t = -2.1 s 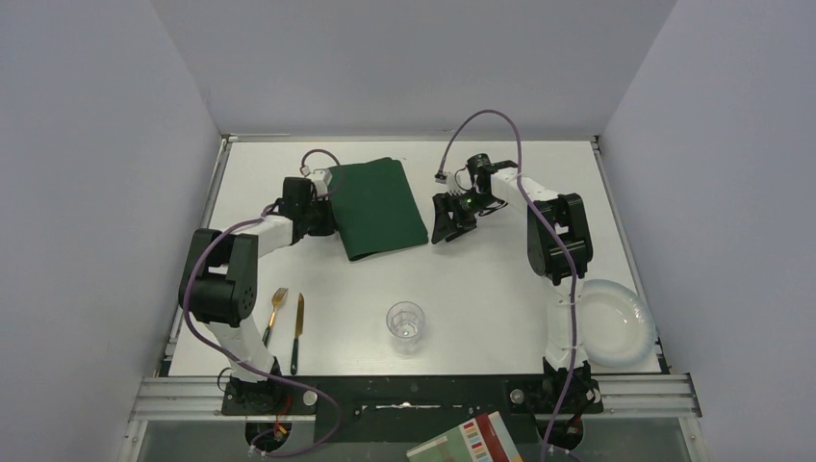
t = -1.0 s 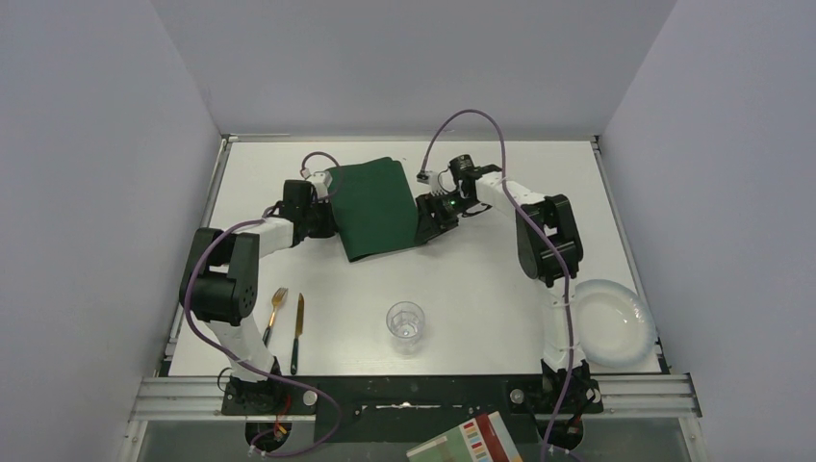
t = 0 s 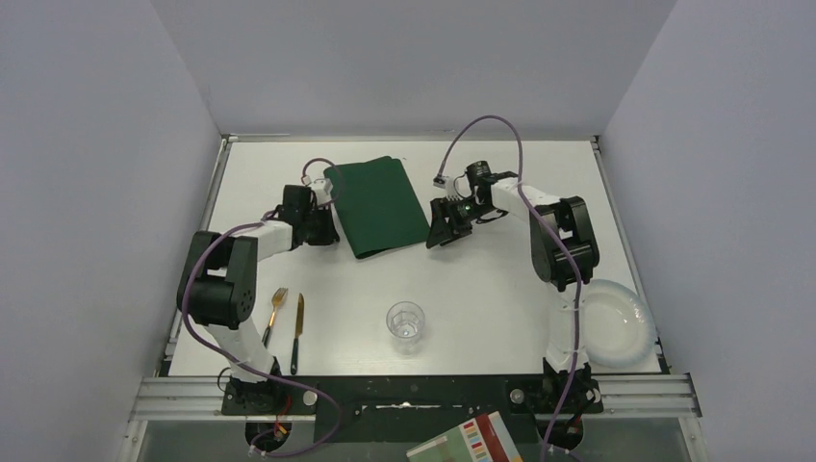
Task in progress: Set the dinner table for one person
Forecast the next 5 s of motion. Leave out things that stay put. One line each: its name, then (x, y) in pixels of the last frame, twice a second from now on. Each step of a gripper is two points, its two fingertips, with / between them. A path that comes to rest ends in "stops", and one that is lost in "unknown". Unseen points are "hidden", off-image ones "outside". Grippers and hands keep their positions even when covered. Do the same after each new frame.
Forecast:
robot's left gripper: (339, 238)/(339, 238) (344, 201)/(344, 201) (356, 228)/(356, 228) (354, 237)/(354, 237) stops
robot's right gripper: (428, 247)/(439, 245) (435, 244)/(447, 243) (435, 245)/(447, 243) (435, 244)/(447, 243) (430, 245)/(442, 245) (413, 254)/(425, 253) (415, 255)/(428, 252) (423, 249)/(436, 245) (416, 246)/(429, 242) (410, 248)/(424, 243) (405, 259)/(414, 256)

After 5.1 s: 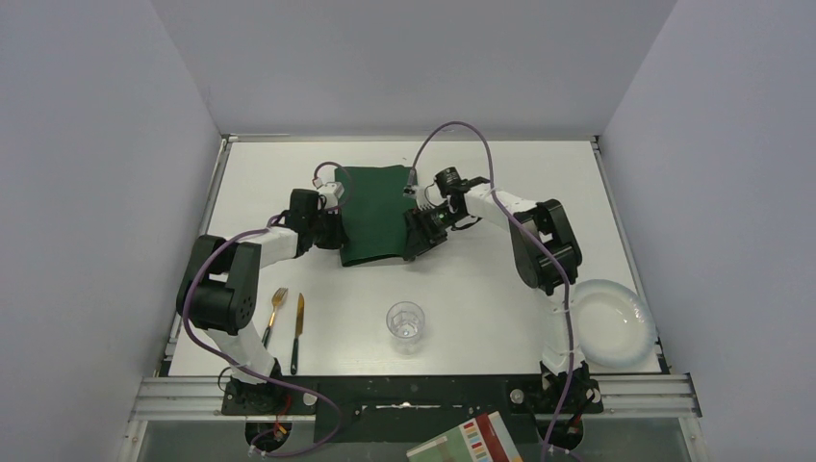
dark green placemat: (376, 214) (376, 214) (368, 210) (356, 207) stops
robot's right gripper: (403, 260)/(414, 257) (399, 259)/(413, 256) (396, 251)/(412, 244) (406, 239)/(409, 237) (412, 230)/(415, 228) (418, 220)/(438, 214) (409, 248)/(427, 252) (422, 203)/(449, 211) (429, 225)/(441, 244) (401, 220)/(412, 237) (400, 209)/(416, 225)

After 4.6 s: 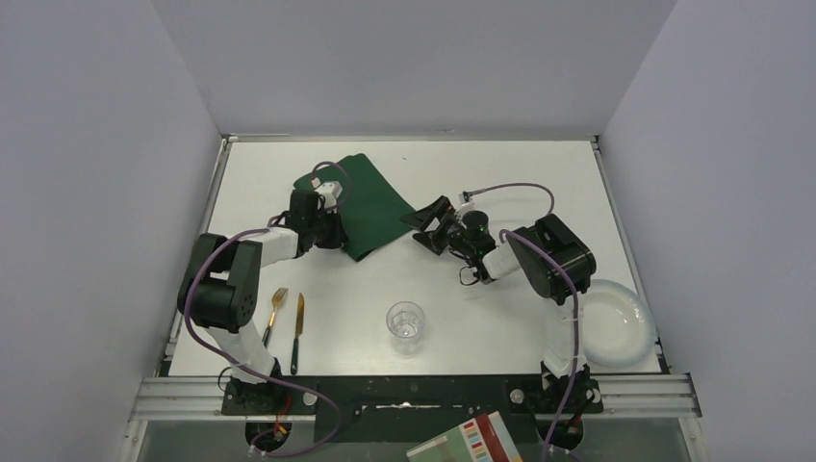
dark green placemat: (356, 205) (353, 205) (351, 205) (348, 204) (343, 204) (340, 204) (337, 204) (332, 205) (332, 207) (337, 207) (340, 202)
robot's left gripper: (347, 240)/(347, 240) (347, 240)/(347, 240) (345, 239)/(345, 239) (344, 240)/(344, 240) (344, 241)/(344, 241) (343, 241)/(343, 241) (343, 241)/(343, 241) (343, 241)/(343, 241) (347, 243)/(347, 243) (361, 241)/(361, 241) (363, 220)/(367, 220)
robot's right gripper: (402, 218)/(413, 235) (399, 208)/(416, 223) (394, 213)/(419, 225) (384, 217)/(410, 228) (381, 216)/(399, 223) (386, 221)/(393, 224) (375, 224)/(387, 228) (378, 225)/(378, 225) (383, 222)/(383, 222) (388, 208)/(388, 208) (387, 200)/(387, 200)

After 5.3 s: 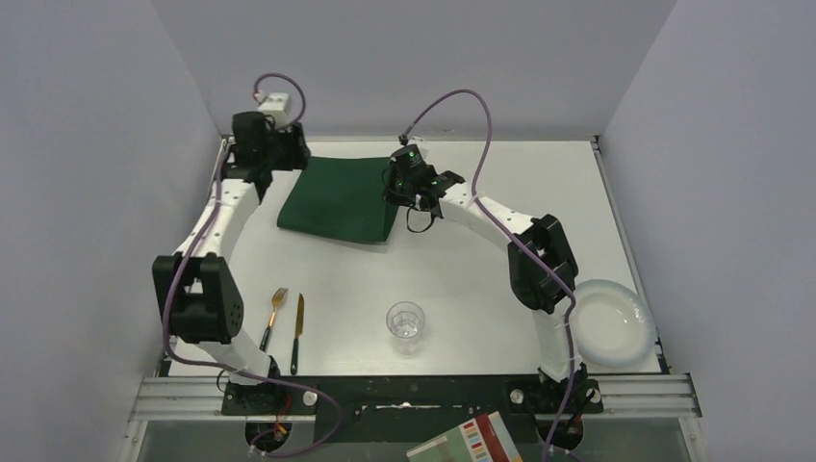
dark green placemat: (340, 199) (348, 196) (354, 194) (355, 194) (356, 195) (357, 195) (365, 187) (373, 178) (375, 172) (405, 195) (409, 200)
robot's left gripper: (293, 152)/(307, 152) (245, 205)/(250, 202) (280, 185)/(288, 176) (313, 188)/(317, 181) (319, 187)/(319, 187) (314, 175)/(314, 175) (314, 128)/(314, 128) (367, 136)/(367, 136) (379, 133)/(379, 133) (422, 164)/(422, 164) (421, 173)/(421, 173)
robot's right gripper: (383, 196)/(383, 196) (389, 190)/(389, 190) (394, 189)/(394, 189) (394, 189)/(394, 189) (396, 188)/(396, 188) (404, 183)/(409, 184) (435, 140)/(461, 144) (446, 102)/(482, 87) (468, 147)/(481, 114) (471, 193)/(469, 164) (458, 201)/(454, 171)

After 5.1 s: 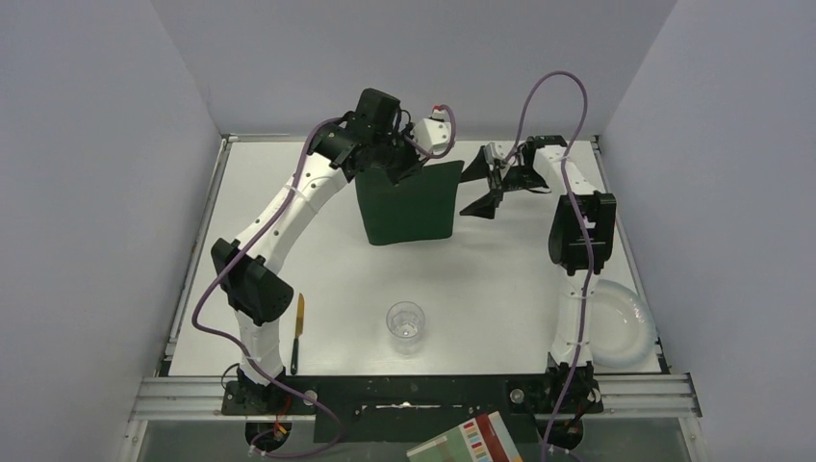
robot's left gripper: (421, 173)/(421, 173) (420, 169)/(420, 169) (407, 155)/(415, 171) (376, 140)/(388, 162) (326, 130)/(337, 146) (303, 131)/(317, 145) (305, 177)/(306, 171) (345, 167)/(344, 168) (308, 164)/(308, 165) (258, 100)/(259, 106) outside/(160, 44)
robot's right gripper: (458, 210)/(453, 182) (436, 213)/(433, 204) (441, 226)/(441, 226) (458, 222)/(457, 222) (473, 215)/(473, 215) (475, 215)/(475, 215) (477, 215)/(477, 215) (478, 215)/(478, 215) (477, 216)/(477, 215) (468, 215)/(468, 215) (461, 219)/(461, 219)

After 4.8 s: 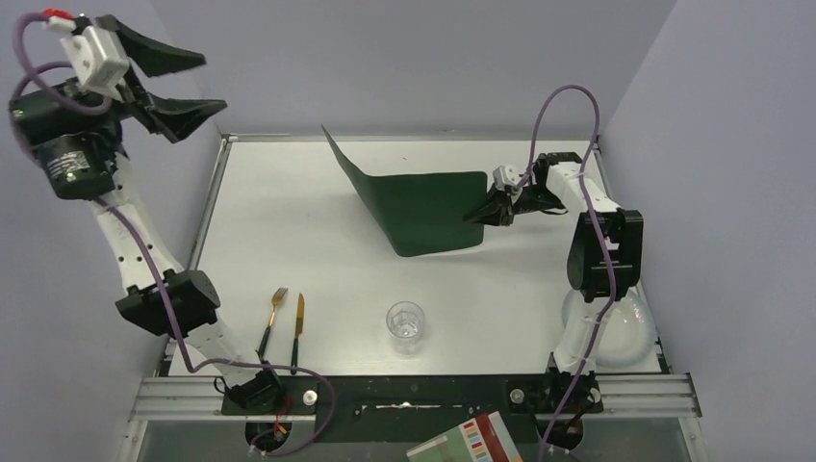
robot's left gripper: (202, 60)/(221, 96) outside (263, 197)/(263, 197) (304, 149)/(304, 149) (345, 151)/(345, 155) (349, 179)/(348, 183) (336, 142)/(336, 153) (345, 148)/(345, 162) (352, 172)/(352, 172) (342, 160)/(342, 177) (346, 161)/(346, 176)
robot's right gripper: (463, 218)/(463, 218) (459, 224)/(459, 223) (459, 225)/(459, 225) (459, 228)/(459, 227) (457, 229)/(457, 228) (457, 227)/(457, 227) (448, 232)/(448, 232) (446, 230)/(446, 230) (447, 230)/(447, 230) (447, 224)/(447, 224) (452, 215)/(452, 214)

